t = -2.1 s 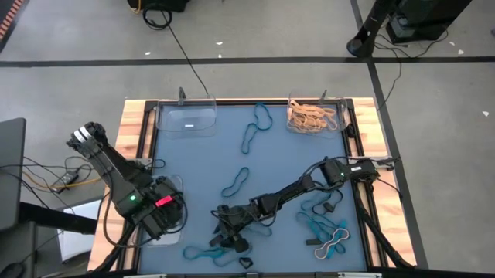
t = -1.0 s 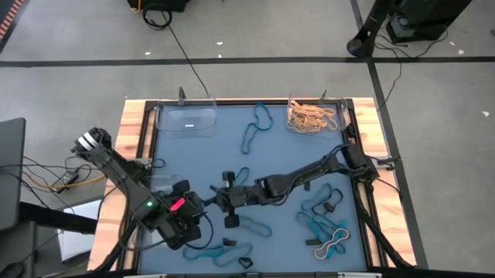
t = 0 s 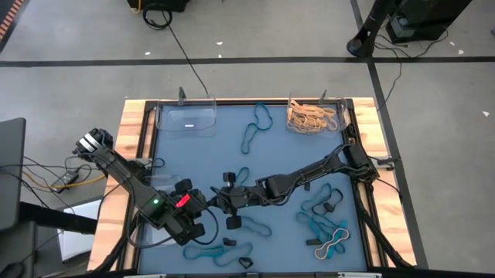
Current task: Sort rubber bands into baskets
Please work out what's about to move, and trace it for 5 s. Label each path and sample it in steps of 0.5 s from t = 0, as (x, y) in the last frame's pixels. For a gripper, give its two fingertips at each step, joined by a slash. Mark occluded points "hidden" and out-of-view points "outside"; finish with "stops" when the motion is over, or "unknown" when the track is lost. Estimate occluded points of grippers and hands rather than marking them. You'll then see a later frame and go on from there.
robot's left gripper: (206, 206)/(206, 206) (188, 204)/(188, 204) (163, 212)/(163, 213) (158, 204)/(164, 214) (205, 217)/(207, 231) (232, 228)/(231, 241) (230, 235)/(229, 244) (227, 239)/(227, 241) (219, 219)/(219, 219) (190, 198)/(190, 199) (172, 206)/(172, 206)
robot's right gripper: (212, 205)/(212, 199) (228, 214)/(227, 200) (234, 226)/(231, 212) (236, 239)/(229, 225) (234, 229)/(231, 215) (246, 212)/(246, 199) (260, 201)/(262, 189) (259, 202)/(261, 189) stops

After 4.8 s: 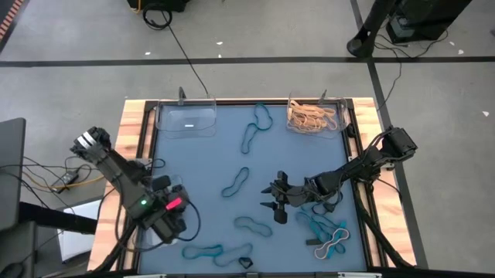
small black rubber band: (246, 263) (246, 263) (246, 263) (246, 263) (246, 263) (246, 263) (246, 263) (246, 263) (246, 263) (246, 263) (239, 243)
robot's left gripper: (180, 203)/(180, 203) (171, 208)/(171, 208) (166, 202)/(166, 203) (165, 198)/(168, 205) (161, 195)/(167, 207) (172, 187)/(178, 199) (221, 213)/(221, 227) (239, 240)/(235, 251) (247, 263)/(242, 272) (243, 258)/(239, 265) (245, 258)/(244, 259)

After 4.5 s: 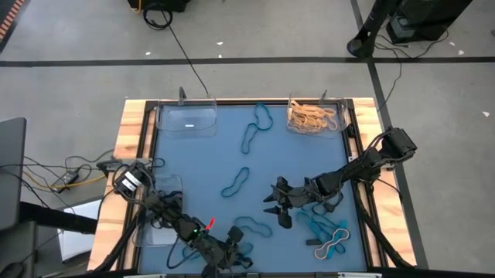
small black rubber band: (246, 263) (239, 243) (232, 223) (205, 210) hidden hidden hidden hidden hidden hidden hidden
robot's left gripper: (243, 258)/(239, 265) (245, 258)/(244, 259) (237, 232)/(237, 232) (197, 214)/(197, 214) (168, 207)/(169, 208) (154, 206)/(154, 207) (158, 203)/(160, 204) (152, 196)/(159, 203) (179, 194)/(185, 202) (197, 193)/(202, 202) (217, 199)/(221, 208)
robot's right gripper: (264, 211)/(264, 202) (264, 211)/(264, 202) (270, 211)/(271, 202) (293, 202)/(296, 193) (304, 197)/(308, 189) (306, 197)/(310, 189) (307, 197)/(311, 187) (306, 189)/(313, 178) (306, 185)/(308, 182) (291, 188)/(292, 187) (274, 177)/(274, 177)

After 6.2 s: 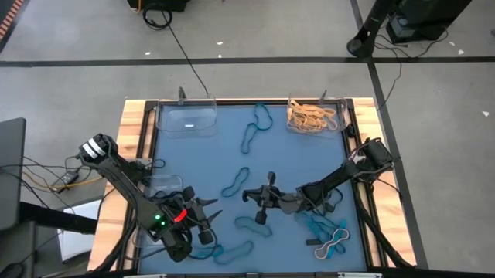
small black rubber band: (245, 196) (241, 194) (241, 192) (242, 191) (243, 190) (241, 189) (242, 189) (238, 186) (231, 182) hidden hidden
robot's left gripper: (218, 201)/(222, 210) (221, 197)/(225, 206) (235, 192)/(240, 200) (242, 192)/(246, 201) (242, 193)/(244, 198) (239, 189)/(243, 195) (244, 195)/(244, 196) (243, 197)/(243, 197) (226, 197)/(226, 197) (218, 176)/(222, 182) (211, 173)/(216, 182)
robot's right gripper: (244, 192)/(244, 191) (240, 189)/(240, 189) (240, 186)/(240, 185) (240, 186)/(240, 185) (241, 185)/(241, 184) (241, 185)/(241, 184) (241, 185)/(241, 184) (240, 186)/(242, 182) (252, 186)/(259, 177) (247, 201)/(250, 191) (248, 203)/(250, 193)

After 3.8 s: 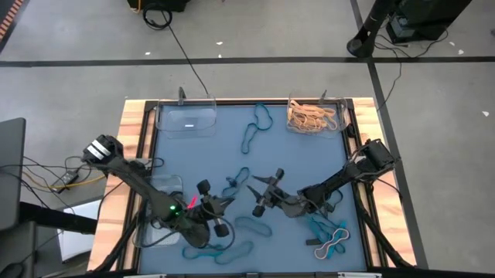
robot's left gripper: (235, 198)/(235, 198) (220, 182)/(221, 184) (212, 171)/(218, 181) (203, 174)/(206, 183) (209, 173)/(212, 182) (213, 174)/(216, 183) (218, 175)/(219, 185) (220, 180)/(220, 186) (215, 182)/(215, 183) (197, 186)/(197, 186) (179, 197)/(179, 197)
robot's right gripper: (246, 185)/(251, 176) (247, 200)/(250, 190) (247, 203)/(250, 193) (248, 203)/(250, 194) (248, 202)/(250, 192) (248, 202)/(251, 193) (248, 201)/(251, 192) (248, 201)/(251, 192) (249, 201)/(251, 192) (275, 201)/(276, 192) (298, 200)/(299, 192)

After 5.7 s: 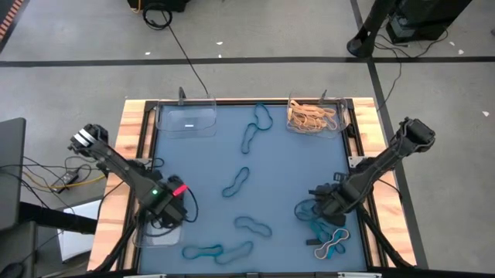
long black rubber band: hidden hidden hidden (302, 205) (275, 197) (276, 178) (269, 181) (268, 185) hidden hidden hidden
robot's left gripper: (166, 195)/(168, 198) (170, 189)/(176, 200) (189, 177)/(196, 187) (222, 188)/(226, 200) (255, 188)/(258, 200) (269, 177)/(273, 189) (272, 176)/(274, 188) (273, 182)/(273, 182) (241, 191)/(241, 191) (191, 200)/(191, 200) (161, 194)/(161, 194)
robot's right gripper: (334, 206)/(335, 198) (335, 213)/(336, 204) (339, 207)/(339, 204) (312, 205)/(312, 205) (286, 194)/(286, 194) (276, 183)/(276, 183) (274, 183)/(274, 183) (274, 185)/(275, 183) (288, 197)/(290, 188) (300, 216)/(301, 208) (302, 213)/(303, 205)

